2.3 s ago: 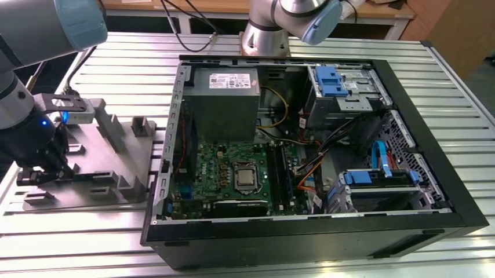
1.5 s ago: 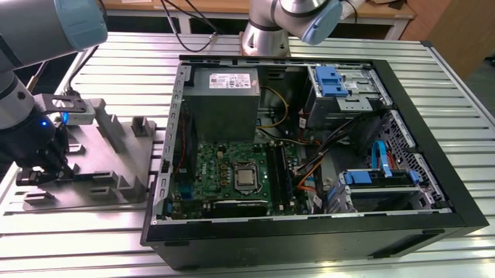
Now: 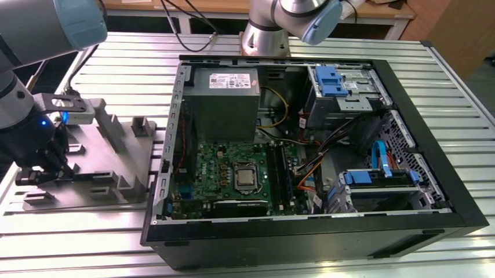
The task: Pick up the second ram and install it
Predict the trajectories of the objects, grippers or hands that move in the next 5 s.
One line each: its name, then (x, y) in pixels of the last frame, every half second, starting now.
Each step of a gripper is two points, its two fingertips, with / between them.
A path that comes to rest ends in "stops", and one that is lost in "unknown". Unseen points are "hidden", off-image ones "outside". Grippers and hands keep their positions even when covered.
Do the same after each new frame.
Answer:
dark blue RAM stick: (73, 178) (71, 176) (69, 175) (67, 173) (65, 170) (62, 167) (60, 163) (57, 159) (54, 155) (50, 152) (45, 147)
gripper: (66, 176)/(66, 177) (66, 176)/(65, 176) (64, 173)/(63, 174) (61, 171)/(61, 172) (58, 168)/(58, 169) (56, 165)/(55, 166) (52, 162)/(52, 163) (48, 158)/(48, 159) (43, 153)/(43, 154) (39, 149)/(38, 150) (34, 144)/(33, 145)

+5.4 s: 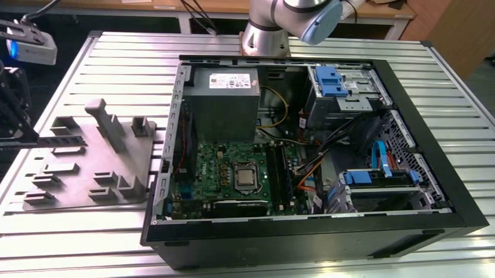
dark blue RAM stick: (40, 143) (35, 136) (29, 129) (22, 122) (14, 116) (7, 103) (1, 93) (3, 92) (5, 91) (8, 90) (12, 90)
gripper: (29, 139)/(28, 140) (22, 133)/(21, 134) (15, 126)/(14, 127) (7, 119)/(6, 120) outside outside outside outside outside outside outside

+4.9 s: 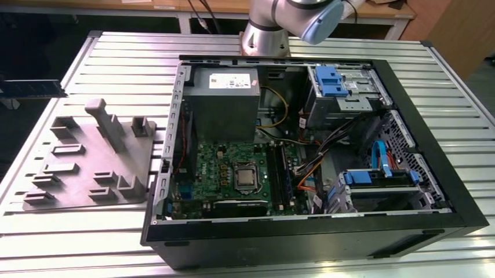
dark blue RAM stick: (9, 90) (24, 90) (39, 90) (56, 91) (73, 91) (90, 91) (109, 92) (127, 93) (146, 94) (164, 95) (181, 95)
gripper: outside (7, 84)/(6, 85) (25, 84)/(24, 85) (43, 85)/(43, 86) (63, 85)/(62, 86) (82, 86)/(81, 87) (101, 87)/(100, 88) (120, 87)/(119, 88) (139, 88)/(138, 89) (157, 90)/(157, 90) (175, 91)/(175, 92)

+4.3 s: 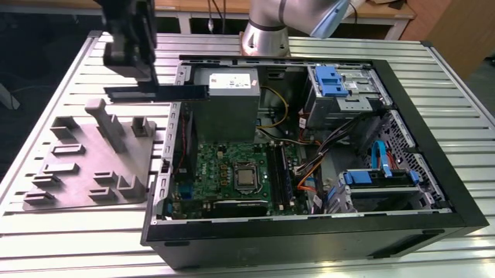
dark blue RAM stick: (157, 94) (174, 95) (191, 96) (208, 97) (225, 98) (238, 99) (249, 100) (256, 102) (256, 105) (256, 109) (256, 112)
gripper: (150, 89)/(150, 90) (168, 90)/(168, 91) (186, 91)/(186, 92) (203, 93)/(203, 94) (220, 94)/(220, 95) (237, 95)/(237, 96) (250, 97)/(250, 97) (251, 97)/(251, 98) (250, 101)/(250, 102) (251, 105)/(251, 106) (251, 109)/(251, 110)

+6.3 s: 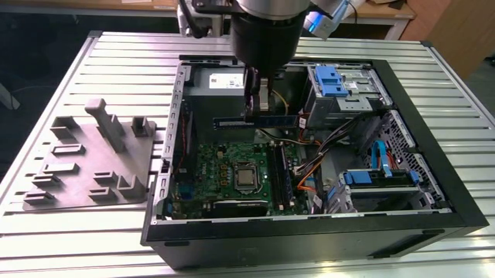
dark blue RAM stick: (256, 122) (256, 125) (256, 129) (255, 132) (255, 136) stops
gripper: (251, 119)/(251, 120) (250, 123)/(250, 124) (250, 127)/(250, 128) (250, 131)/(250, 132) stops

